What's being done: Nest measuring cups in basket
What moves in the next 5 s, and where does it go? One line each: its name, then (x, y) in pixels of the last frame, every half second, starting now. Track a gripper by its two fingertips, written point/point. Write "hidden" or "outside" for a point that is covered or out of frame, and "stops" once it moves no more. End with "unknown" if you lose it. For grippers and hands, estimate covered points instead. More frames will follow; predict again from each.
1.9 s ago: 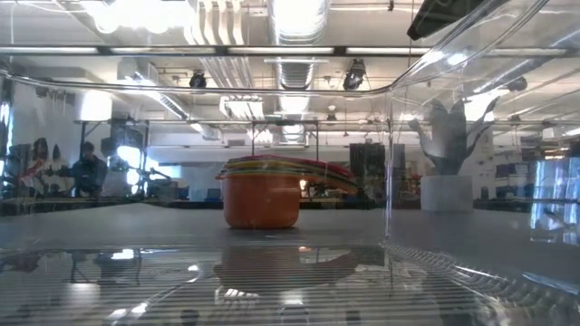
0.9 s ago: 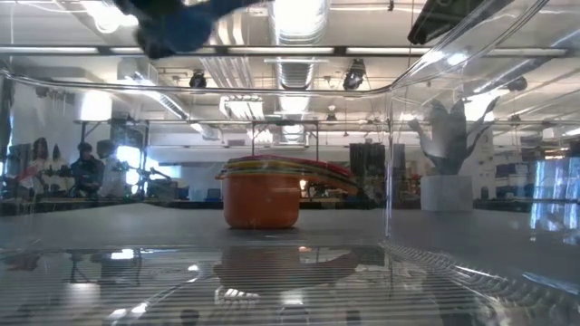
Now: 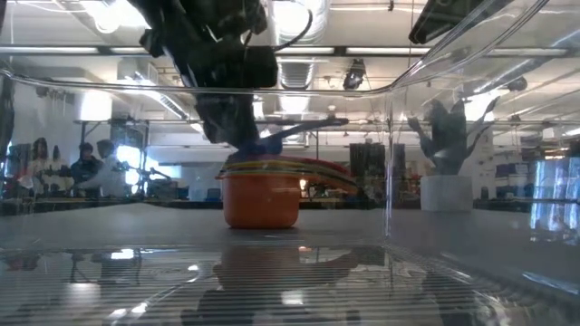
blue measuring cup: (275, 141) (281, 161) (281, 160) (281, 160) (281, 160) (284, 158) (280, 160) (277, 161) stops
robot's left gripper: (262, 156)/(262, 156) (261, 159)/(261, 152) (237, 18)/outside outside outside outside outside (92, 19)/(80, 8) (109, 65)/(101, 56) (132, 77)/(124, 70) (197, 120)/(195, 119)
robot's right gripper: (419, 40)/(414, 40) (419, 40)/(413, 41) (397, 63)/(388, 66) (358, 63)/(349, 74) (324, 75)/(315, 97) (322, 152)/(311, 165) (327, 143)/(315, 164) (327, 141)/(315, 163) (306, 114)/(295, 134) (317, 136)/(312, 136) (330, 147)/(329, 147)

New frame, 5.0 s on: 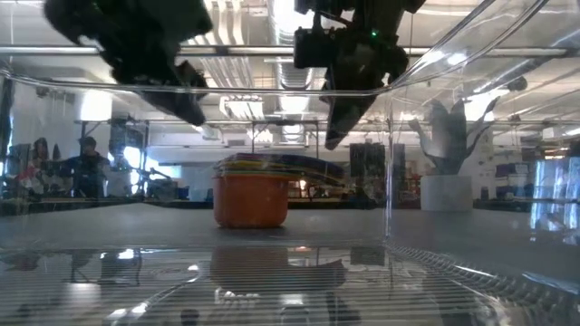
blue measuring cup: (275, 161) (276, 161) (279, 162) (293, 164) (299, 165) (295, 166) (292, 166) (291, 166) (291, 167) (297, 167) (301, 167)
stack of colourful measuring cups: (259, 190) (260, 190) (264, 190) (279, 190) (285, 191) (282, 192) (280, 192) (281, 192) (282, 192) (287, 192) (290, 192)
robot's left gripper: (197, 120)/(195, 119) (198, 175)/(198, 175) (226, 206)/(226, 206) (254, 194)/(254, 194) (259, 196)/(259, 196) (243, 207)/(243, 207) (253, 197)/(253, 197) (273, 197)/(273, 197) (297, 205)/(297, 205) (306, 198)/(306, 198) (299, 197)/(299, 197)
robot's right gripper: (330, 147)/(329, 147) (332, 175)/(332, 175) (329, 181)/(329, 181) (324, 181)/(324, 181) (322, 181)/(322, 181) (320, 178)/(320, 178) (321, 178)/(321, 178) (327, 178)/(327, 178) (331, 178)/(331, 178) (334, 170)/(334, 170) (361, 132)/(361, 132)

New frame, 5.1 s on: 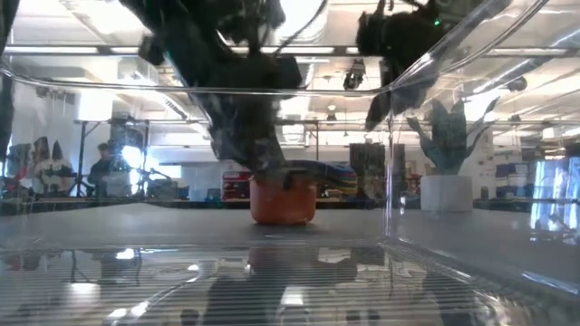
robot's left gripper: (291, 188)/(291, 188) (240, 70)/(240, 70) (200, 14)/(200, 14) (199, 20)/(199, 20) (202, 26)/(202, 26) (202, 26)/(202, 26) (202, 26)/(202, 26) (203, 28)/(203, 28) stops
robot's right gripper: (367, 124)/(367, 125) (348, 63)/(348, 63) (343, 80)/(343, 81) (348, 151)/(348, 151) (319, 124)/(335, 134) (309, 133)/(331, 142) (306, 148)/(329, 156) (304, 196)/(327, 195) (298, 194)/(319, 194) (306, 196)/(317, 198) (309, 197)/(315, 198)

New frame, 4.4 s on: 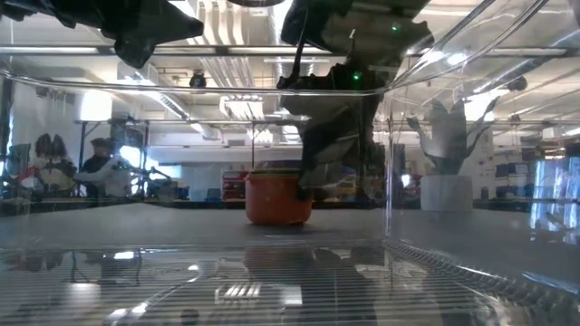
blue measuring cup: (298, 167) (293, 165) (288, 164) (283, 162) (288, 165) (288, 166) (288, 166) (288, 166) (291, 123) (294, 80) hidden
stack of colourful measuring cups: (285, 192) (280, 191) (275, 191) (270, 190) (277, 192) (278, 193) (276, 193) (276, 193) (275, 151) (274, 109) (213, 6)
robot's left gripper: (203, 30)/(203, 30) (203, 30)/(203, 30) (211, 42)/(211, 42) (221, 47)/(221, 47) (226, 48)/(226, 48) stops
robot's right gripper: (304, 196)/(317, 198) (308, 197)/(316, 198) (309, 197)/(315, 198) (311, 198)/(317, 198) (318, 201)/(324, 201) (308, 190)/(317, 190) (317, 193)/(322, 191) (323, 194)/(327, 191) (323, 174)/(327, 175) (327, 107)/(331, 115) outside

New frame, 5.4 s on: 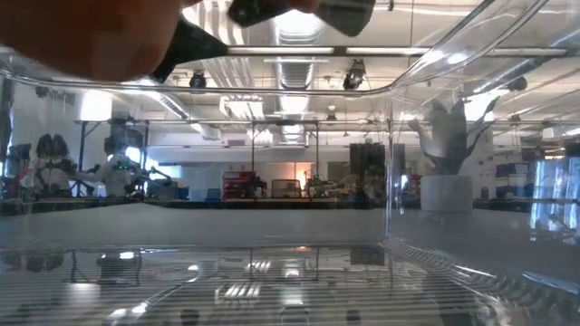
blue measuring cup: hidden (195, 56) (204, 73) (210, 83) stops
stack of colourful measuring cups: (104, 0) (129, 145) (130, 156) (131, 163) stops
robot's left gripper: (226, 51)/(226, 51) (226, 51)/(226, 51) (226, 56)/(226, 56) (228, 2)/(228, 2) outside outside (132, 28)/(132, 28) (123, 44)/(123, 44) (111, 61)/(111, 61) (109, 58)/(109, 58) (105, 55)/(105, 55)
robot's right gripper: outside/(256, 8) (284, 136)/(289, 151) outside/(309, 74) outside outside outside (500, 3)/(499, 3) (518, 40)/(518, 40) (551, 27)/(551, 28) (578, 37)/(578, 37) (578, 39)/(578, 39)

